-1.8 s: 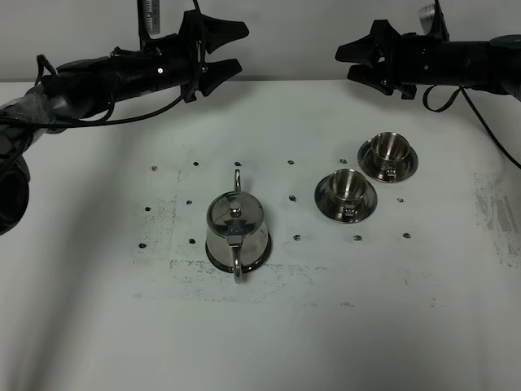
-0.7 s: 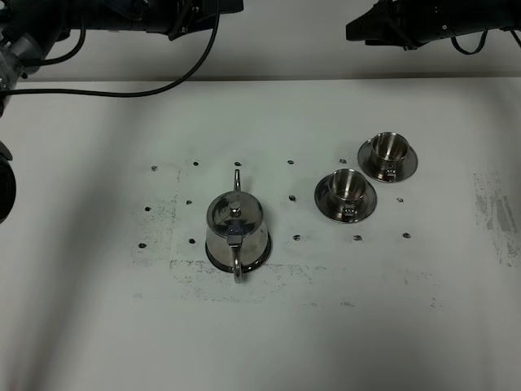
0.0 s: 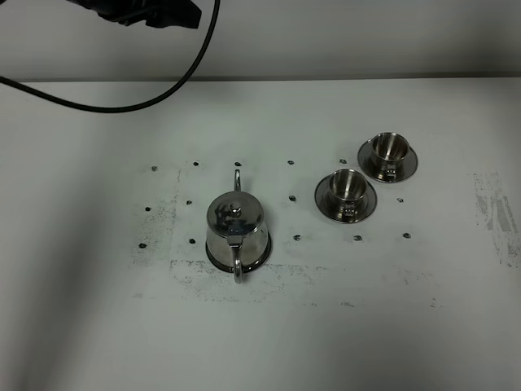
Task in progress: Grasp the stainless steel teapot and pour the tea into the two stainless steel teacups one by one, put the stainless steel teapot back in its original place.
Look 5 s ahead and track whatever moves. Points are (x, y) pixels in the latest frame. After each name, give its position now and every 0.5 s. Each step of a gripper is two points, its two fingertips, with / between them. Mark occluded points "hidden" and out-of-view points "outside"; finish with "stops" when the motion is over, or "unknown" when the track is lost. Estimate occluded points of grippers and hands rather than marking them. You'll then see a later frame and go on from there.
left gripper: (198, 10)/(198, 22) (167, 50)/(166, 62) (176, 109)/(175, 121) (218, 148)/(225, 190) (230, 167)/(241, 210) (244, 175)/(259, 220) (265, 170)/(279, 215) (298, 244)/(310, 288) (290, 262)/(299, 305) (281, 277)/(286, 319) (263, 280)/(266, 320)

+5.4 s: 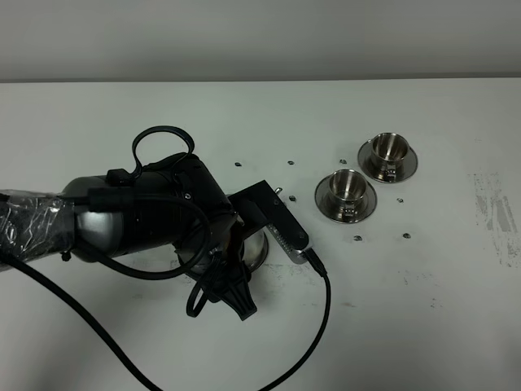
stainless steel teapot: (234, 231) (233, 233) (233, 233) (233, 233) (233, 233) (233, 233) (233, 233) (237, 224) (235, 196) (265, 146) (302, 110)
left gripper: (245, 275)/(249, 314) (221, 270)/(224, 311) (179, 222)/(181, 263) (204, 222)/(203, 261) (212, 227)/(213, 265) (217, 230)/(222, 264) (220, 232)/(225, 267) (223, 228)/(229, 264) (218, 202)/(223, 243) (242, 147)/(245, 188) (276, 104)/(272, 149)

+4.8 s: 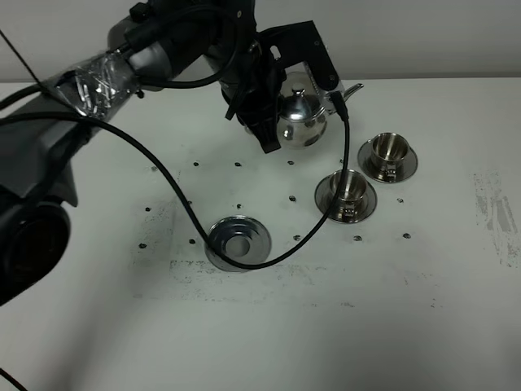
stainless steel teapot: (300, 110) (308, 111) (314, 109) (321, 108) (327, 107) (331, 104) (333, 101) (333, 99) (335, 98) stops
left gripper: (274, 107)/(272, 148) (281, 99)/(271, 150) (296, 77)/(276, 151) (312, 55)/(280, 153) (327, 33)/(285, 154) (337, 29)/(283, 145) (343, 25)/(279, 136) (347, 24)/(279, 131) (351, 22)/(279, 127) (353, 20)/(280, 126) (354, 19)/(280, 125)

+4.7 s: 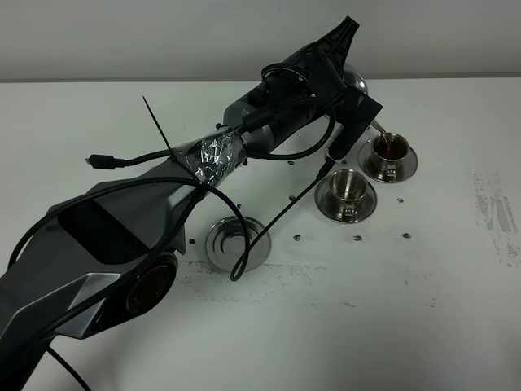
stainless steel teapot: (337, 96) (338, 96) (338, 95) (333, 98) (330, 95) (312, 109) (309, 126) (305, 120) (275, 118) (280, 145) (283, 143)
left gripper: (353, 20)/(280, 125) (354, 19)/(281, 125) (348, 19)/(282, 129) (327, 25)/(280, 142) (304, 35)/(284, 145) (272, 59)/(276, 160) (266, 76)/(276, 174) (261, 68)/(270, 168) (246, 29)/(219, 155) (276, 54)/(217, 170) (288, 55)/(220, 166)

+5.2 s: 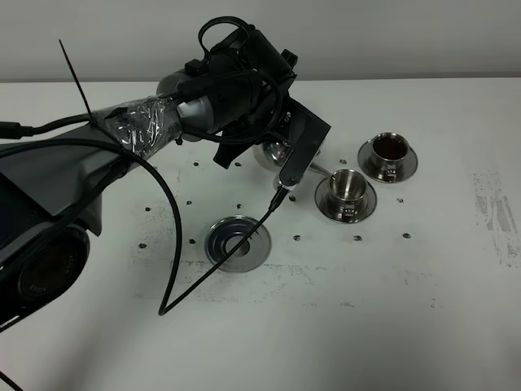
stainless steel teapot: (284, 141) (292, 132) (296, 127) (300, 124) (304, 121) (304, 121) (304, 120) (304, 119) (304, 119) (309, 128) (312, 130)
left gripper: (291, 54)/(221, 165) (302, 47)/(225, 156) (313, 47)/(231, 150) (322, 46)/(236, 145) (331, 46)/(240, 141) (333, 46)/(240, 138) (335, 46)/(240, 136) (337, 46)/(240, 134) (337, 46)/(240, 134) (329, 50)/(243, 153) (306, 38)/(246, 158)

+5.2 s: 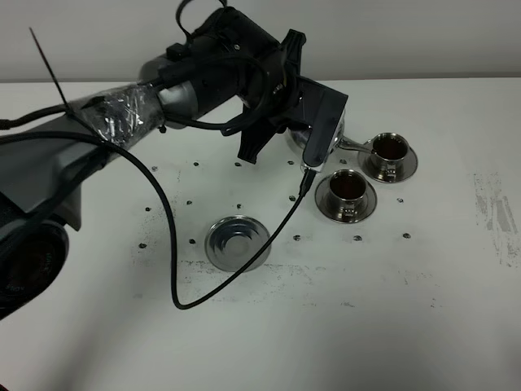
stainless steel teapot: (313, 130) (284, 137) (277, 152) (275, 171) (253, 167) (221, 189) (220, 204) (227, 217) (233, 227) stops
left gripper: (297, 33)/(247, 160) (244, 40)/(217, 173) (227, 66)/(217, 193) (226, 89)/(217, 207) (196, 86)/(194, 212) (155, 124)/(176, 240) (154, 145)/(180, 255) (162, 162)/(190, 268) (169, 175)/(198, 278) (178, 189)/(200, 279) (202, 236)/(201, 279)

